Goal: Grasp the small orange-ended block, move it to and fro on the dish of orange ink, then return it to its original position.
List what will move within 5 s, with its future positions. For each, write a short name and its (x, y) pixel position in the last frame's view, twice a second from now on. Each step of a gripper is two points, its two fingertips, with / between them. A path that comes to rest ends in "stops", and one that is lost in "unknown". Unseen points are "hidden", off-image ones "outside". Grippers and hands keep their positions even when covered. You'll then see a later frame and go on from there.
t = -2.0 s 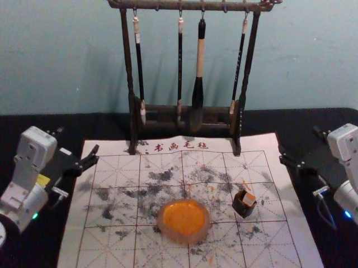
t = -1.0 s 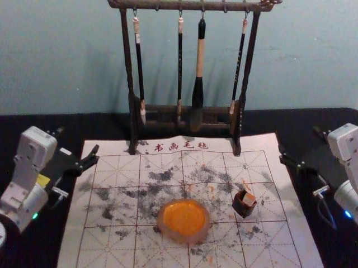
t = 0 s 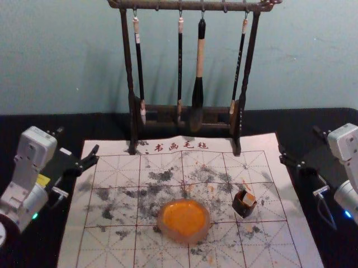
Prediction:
robot's right gripper: (282, 145)/(314, 128) (281, 146)/(314, 128) (285, 153)/(317, 132) (266, 191)/(291, 162) (250, 213)/(271, 181) (243, 211)/(263, 181) (241, 209)/(261, 180) (239, 208)/(259, 180) (239, 208)/(259, 180) (240, 206)/(257, 182) (246, 199)/(253, 189)

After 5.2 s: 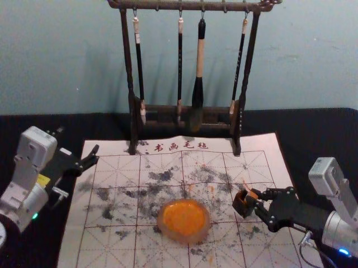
small orange-ended block: (247, 203) (247, 201) (248, 200) (245, 194) (240, 186) (230, 184) (207, 203) (196, 215) (189, 218) (182, 219) (178, 217)
robot's right gripper: (248, 197)/(252, 192) (249, 196)/(252, 193) (250, 194)/(253, 191) (251, 189)/(253, 186) (254, 172)/(256, 169) (231, 179)/(233, 175) (206, 199)/(208, 195) (196, 209)/(198, 205) (188, 211)/(189, 207) (179, 214)/(181, 210) (175, 212)/(176, 207)

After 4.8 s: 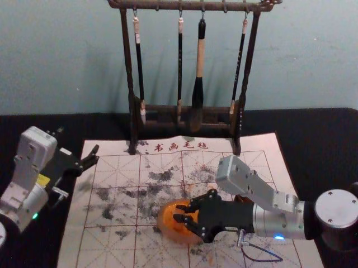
small orange-ended block: (178, 220) (178, 213) (187, 205) (200, 207) (200, 219) (192, 224) (187, 222) (187, 214) (192, 210) (196, 218) (189, 227)
robot's right gripper: (176, 214)/(177, 209) (176, 206)/(178, 202) (185, 198)/(186, 194) (200, 201)/(202, 197) (199, 214)/(200, 209) (188, 219)/(189, 214) (182, 217)/(184, 212) (183, 208)/(184, 204) (191, 204)/(192, 200) (194, 212)/(196, 208) (186, 222)/(187, 217)

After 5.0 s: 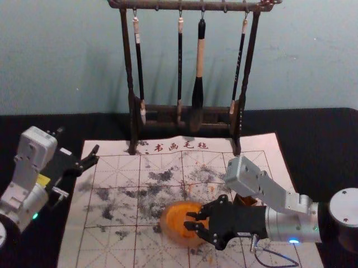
small orange-ended block: (189, 227) (192, 219) (195, 212) (197, 208) (194, 219) (190, 223) (187, 215) (192, 210) (199, 207) (203, 203) (207, 199)
robot's right gripper: (186, 222)/(187, 217) (181, 212)/(182, 207) (185, 200)/(186, 196) (196, 201)/(198, 197) (195, 214)/(196, 210) (186, 219)/(187, 215) (184, 209)/(185, 205) (190, 201)/(191, 197) (196, 204)/(198, 200) (194, 211)/(195, 207) (207, 191)/(208, 187)

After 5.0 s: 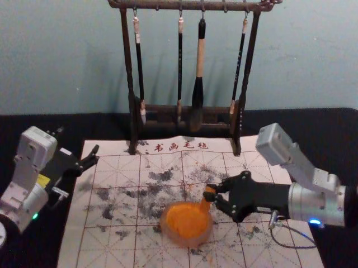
small orange-ended block: (207, 199) (231, 190) (255, 180) (252, 188) (248, 193) (245, 198) (244, 199) (244, 200) (243, 200) (244, 201) (246, 202)
robot's right gripper: (207, 191)/(208, 187) (239, 172)/(241, 168) (255, 173)/(257, 170) (252, 180)/(254, 177) (248, 186)/(250, 183) (244, 191)/(246, 188) (244, 193)/(246, 190) (244, 194)/(245, 191) (244, 194)/(246, 191) (239, 200)/(247, 185) (236, 206)/(251, 179)

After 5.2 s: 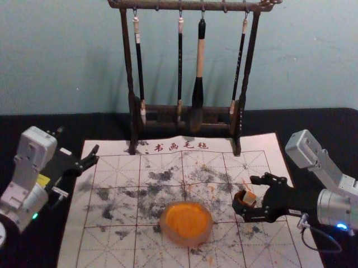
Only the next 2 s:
robot's right gripper: (235, 207)/(252, 178) (242, 171)/(265, 146) (285, 161)/(314, 146) (294, 175)/(325, 160) (294, 175)/(325, 160)

